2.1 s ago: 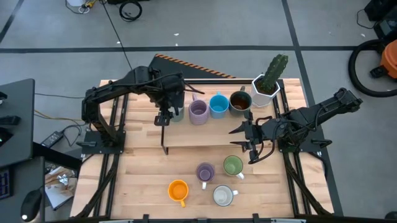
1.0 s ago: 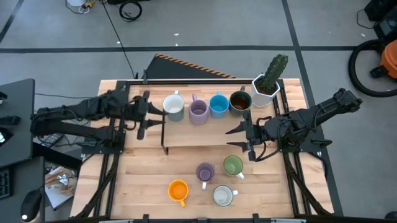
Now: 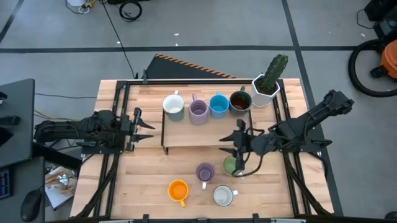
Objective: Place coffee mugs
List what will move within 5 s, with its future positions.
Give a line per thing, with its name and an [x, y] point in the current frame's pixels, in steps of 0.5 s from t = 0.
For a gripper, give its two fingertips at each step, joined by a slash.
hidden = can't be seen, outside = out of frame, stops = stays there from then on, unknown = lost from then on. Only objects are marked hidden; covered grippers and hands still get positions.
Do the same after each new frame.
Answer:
robot's right gripper: [219, 149]/[219, 141] [213, 157]/[215, 149] [205, 169]/[206, 161] [207, 178]/[207, 170] [203, 173]/[205, 162] [201, 176]/[204, 166] [200, 185]/[203, 174] [206, 184]/[208, 175] [208, 180]/[209, 175] [211, 179]/[211, 178] [210, 178]/[210, 177]

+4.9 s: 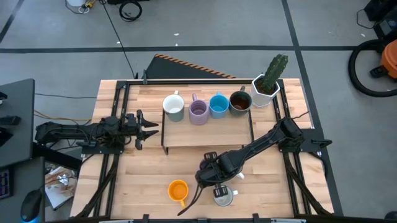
purple mug with white handle: [205, 172] [204, 165] [209, 152] [213, 143] [225, 135] [233, 131] [235, 129] [236, 129] [237, 128] stops
robot's right gripper: [211, 178]/[211, 177] [207, 176]/[207, 175] [214, 162]/[213, 161] [217, 154]/[216, 153] [230, 145]/[229, 144] [239, 141]/[239, 140] [240, 138]/[240, 137] [240, 137]/[238, 132] [240, 137]/[238, 130] [241, 138]/[238, 129] [237, 136]/[235, 126]

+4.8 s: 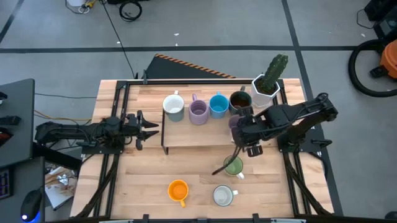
robot's right gripper: [241, 138]/[239, 128] [224, 141]/[222, 131] [217, 146]/[217, 137] [225, 146]/[226, 138] [232, 148]/[232, 140] [235, 150]/[236, 142] [232, 148]/[232, 140] [225, 152]/[226, 144] [230, 159]/[230, 151] [229, 170]/[230, 161] [231, 180]/[231, 172]

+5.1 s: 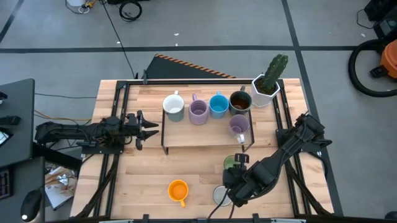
green mug with white handle: [233, 166] [233, 166] [233, 166] [233, 166] [233, 166] [233, 166] [234, 165] [233, 165] [229, 164] [221, 159] [212, 151]
robot's right gripper: [232, 181]/[232, 174] [233, 181]/[234, 171] [236, 180]/[238, 170] [240, 180]/[241, 170] [234, 182]/[235, 173] [235, 178]/[235, 170] [235, 174]/[235, 170] [235, 175]/[235, 174] [229, 176]/[229, 174] [221, 172]/[221, 171] [215, 163]/[214, 162]

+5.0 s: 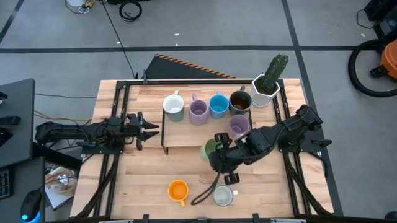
green mug with white handle: [212, 151] [215, 134] hidden hidden hidden hidden [217, 125] [218, 125] [218, 126] [217, 129] [214, 133]
robot's right gripper: [215, 163]/[214, 162] [213, 146]/[213, 145] [218, 139]/[218, 138] [219, 136]/[219, 134] [219, 137]/[219, 134] [218, 137]/[218, 129] [223, 137]/[224, 127] [228, 144]/[229, 134] [230, 144]/[231, 135] [227, 148]/[228, 139] [225, 150]/[226, 141]

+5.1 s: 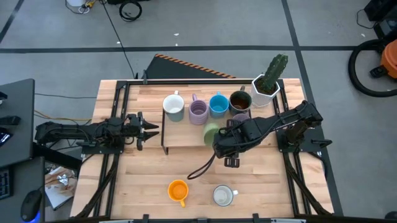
green mug with white handle: [213, 134] [202, 133] stops
robot's left gripper: [159, 127]/[159, 132] [158, 121]/[159, 127] [158, 121]/[159, 127] [158, 121]/[159, 127] [158, 121]/[159, 127] [158, 121]/[159, 127] [159, 123]/[159, 129] [153, 123]/[154, 129] [153, 128]/[153, 134] [154, 127]/[154, 134] [171, 132]/[172, 139]
robot's right gripper: [225, 150]/[226, 141] [219, 135]/[221, 127] [218, 134]/[219, 126] [219, 134]/[221, 127] [221, 136]/[222, 129] [219, 140]/[220, 133] [219, 141]/[220, 134] [220, 146]/[221, 138] [217, 148]/[218, 140] [209, 147]/[211, 140] [208, 146]/[209, 139]

